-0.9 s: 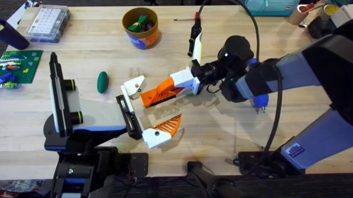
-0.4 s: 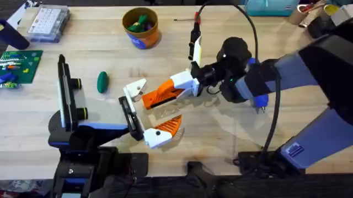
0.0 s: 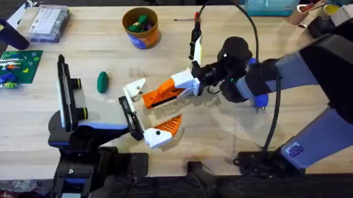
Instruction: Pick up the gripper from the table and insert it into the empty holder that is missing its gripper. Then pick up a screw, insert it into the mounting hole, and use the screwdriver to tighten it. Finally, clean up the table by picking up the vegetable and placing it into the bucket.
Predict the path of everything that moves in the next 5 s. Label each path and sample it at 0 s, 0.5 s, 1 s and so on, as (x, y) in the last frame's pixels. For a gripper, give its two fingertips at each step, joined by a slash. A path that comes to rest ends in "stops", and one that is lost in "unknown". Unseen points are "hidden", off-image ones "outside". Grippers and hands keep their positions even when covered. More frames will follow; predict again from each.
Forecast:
orange gripper finger: (159, 97) (162, 100) (160, 96) (158, 93) (157, 91) (156, 90) (156, 90) (153, 89) (151, 88) stops
left gripper: (181, 114)/(145, 79) (181, 114)/(145, 79) (181, 114)/(145, 79) (181, 114)/(145, 79) (181, 113)/(145, 79) (181, 112)/(144, 78) (180, 110)/(143, 78) stops
right gripper: (151, 105)/(154, 106) (153, 108)/(156, 108) (152, 105)/(155, 106) (151, 101)/(154, 103) (150, 99)/(153, 101) (149, 98)/(152, 100) (149, 97)/(151, 99) (147, 96)/(149, 99) (144, 96)/(147, 98) (143, 96)/(146, 98) (141, 94)/(145, 96)

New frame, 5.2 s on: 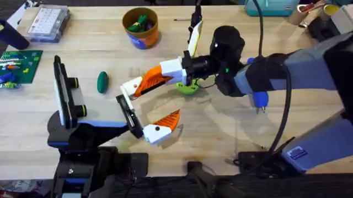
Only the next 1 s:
right gripper: (140, 92)/(143, 95) (137, 92)/(140, 94) (133, 92)/(137, 94)

